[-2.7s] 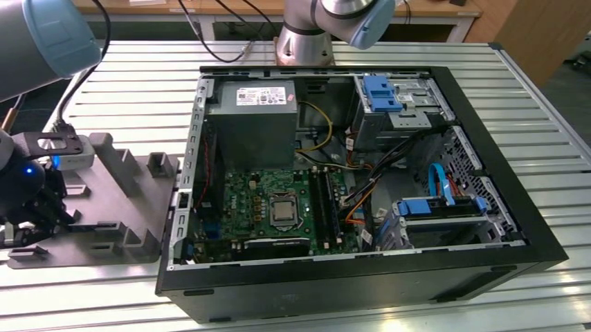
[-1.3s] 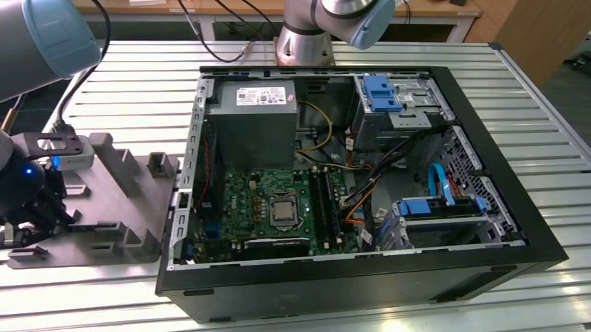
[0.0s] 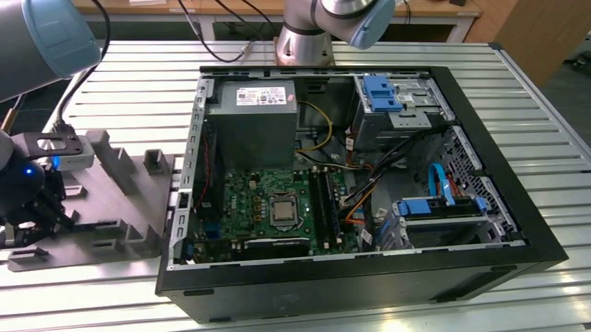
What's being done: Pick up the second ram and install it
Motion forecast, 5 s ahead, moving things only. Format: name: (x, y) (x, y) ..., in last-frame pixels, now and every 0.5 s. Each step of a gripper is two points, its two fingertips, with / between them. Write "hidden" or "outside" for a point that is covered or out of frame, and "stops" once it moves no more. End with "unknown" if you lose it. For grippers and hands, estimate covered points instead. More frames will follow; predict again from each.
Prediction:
dark RAM stick: (73, 228) (73, 228) (73, 228) (73, 228) (73, 228) (73, 228) (73, 228) (70, 225) (65, 220) (58, 216) (54, 212)
gripper: (72, 235)/(71, 236) (72, 235)/(71, 236) (72, 235)/(72, 236) (72, 235)/(72, 236) (72, 234)/(71, 235) (72, 234)/(71, 235) (71, 234)/(71, 235) (69, 232)/(69, 234) (62, 227)/(61, 228) (57, 223)/(57, 224) (52, 219)/(51, 220)

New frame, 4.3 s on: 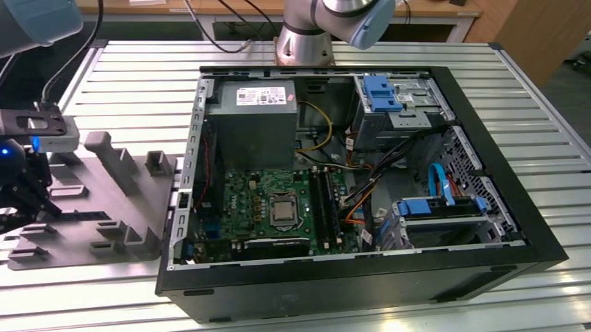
dark RAM stick: (59, 218) (55, 214) (50, 209) (45, 203) (39, 197) (34, 190) (28, 185) (23, 180) (18, 174) (14, 169) (10, 163)
gripper: (59, 224)/(58, 225) (54, 220)/(53, 222) (48, 216)/(47, 217) (41, 210)/(41, 211) (35, 204)/(34, 205) (28, 198)/(27, 199) (21, 192)/(21, 194) (15, 187)/(15, 189) (10, 183)/(9, 184) (4, 177)/(3, 178) outside

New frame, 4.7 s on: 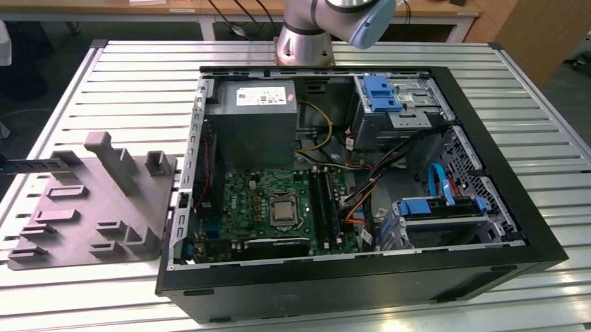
dark RAM stick: (12, 167) (9, 161) (7, 154) (4, 148) (1, 142) (0, 134) (0, 126) (0, 118) stops
gripper: (2, 175)/(1, 176) outside outside outside outside outside outside outside outside outside outside

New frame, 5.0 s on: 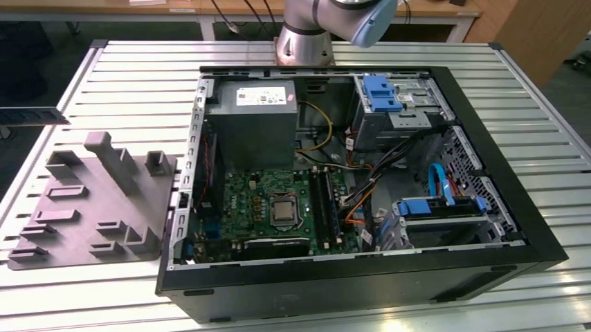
dark RAM stick: (3, 116) (22, 116) (41, 115) (63, 115) (83, 114) (100, 114) (121, 114) (142, 113) (163, 113) (184, 113) (204, 113)
gripper: outside (10, 125)/(9, 127) (30, 124)/(30, 126) (53, 123)/(52, 125) (75, 122)/(74, 124) (97, 121)/(96, 123) (119, 121)/(118, 122) (140, 120)/(140, 121) (158, 119)/(158, 121) (177, 119)/(177, 120) (199, 118)/(198, 120)

